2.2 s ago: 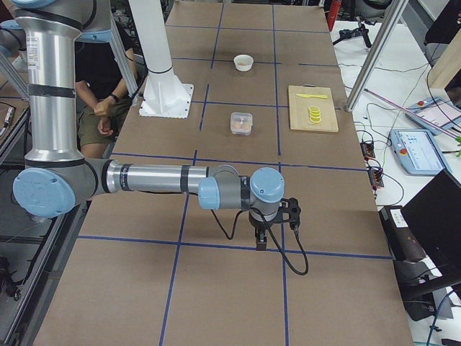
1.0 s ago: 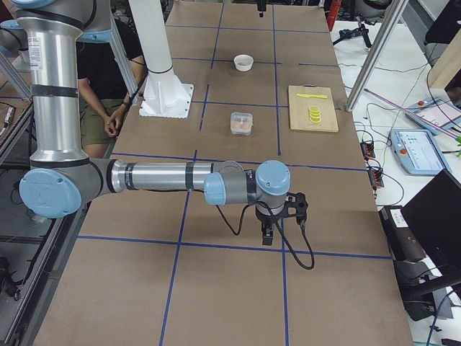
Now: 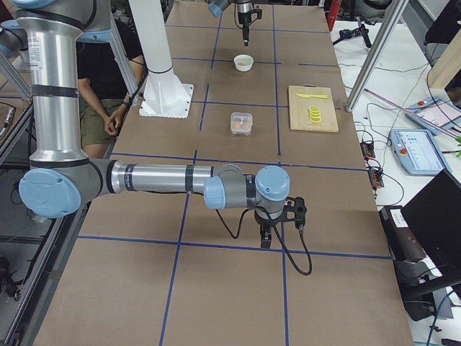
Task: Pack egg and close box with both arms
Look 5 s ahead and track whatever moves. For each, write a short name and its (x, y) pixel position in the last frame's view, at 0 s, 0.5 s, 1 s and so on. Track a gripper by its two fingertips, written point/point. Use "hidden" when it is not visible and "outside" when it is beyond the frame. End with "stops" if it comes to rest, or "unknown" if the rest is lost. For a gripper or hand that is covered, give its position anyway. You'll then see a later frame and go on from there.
brown egg: (243, 63) (243, 63) (243, 63) (243, 63) (244, 63) (244, 64) (245, 64) (246, 63) (246, 61) (248, 79) (249, 96)
robot's left gripper: (248, 42)/(247, 46) (248, 50)/(247, 55) (246, 56)/(245, 61) (246, 60)/(244, 65) (245, 60)/(243, 65) (243, 62)/(242, 67) (243, 63)/(242, 67) (243, 63)/(242, 66) (245, 56)/(244, 59) (253, 61)/(252, 63) (250, 92)/(248, 93)

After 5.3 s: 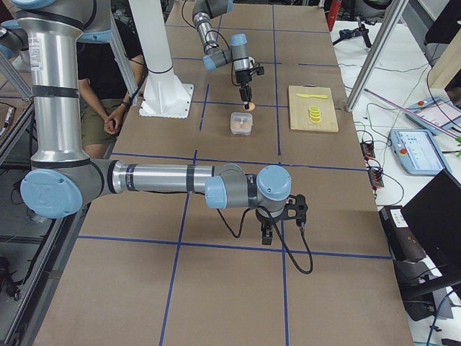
brown egg: (250, 107) (247, 111) (245, 115) (245, 119) (245, 119) hidden hidden (246, 120) stops
robot's left gripper: (250, 104)/(248, 105) (248, 112)/(246, 113) (245, 113)/(242, 114) (252, 104)/(250, 106) (258, 83)/(257, 85) (269, 52)/(268, 57) (281, 27)/(279, 33) (282, 24)/(279, 31) (280, 20)/(277, 26) (281, 5)/(277, 13) outside
robot's right gripper: (266, 213)/(266, 238) (265, 213)/(265, 238) (264, 213)/(264, 238) (267, 200)/(266, 225) (266, 165)/(264, 186) (256, 141)/(254, 157) (243, 132)/(243, 133) (239, 107)/(239, 107) (240, 86)/(240, 87) (259, 93)/(259, 105) (269, 126)/(275, 141)

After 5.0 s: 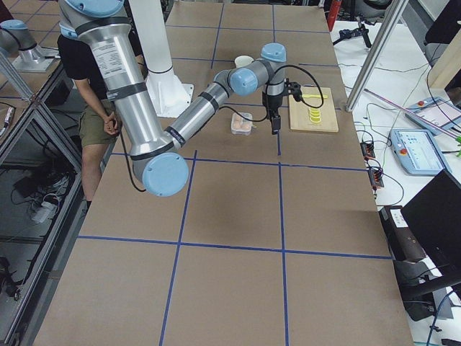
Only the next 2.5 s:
robot's right gripper: (270, 131)/(275, 146) (264, 189)/(269, 212) (256, 211)/(259, 236) (253, 223)/(255, 249) stops

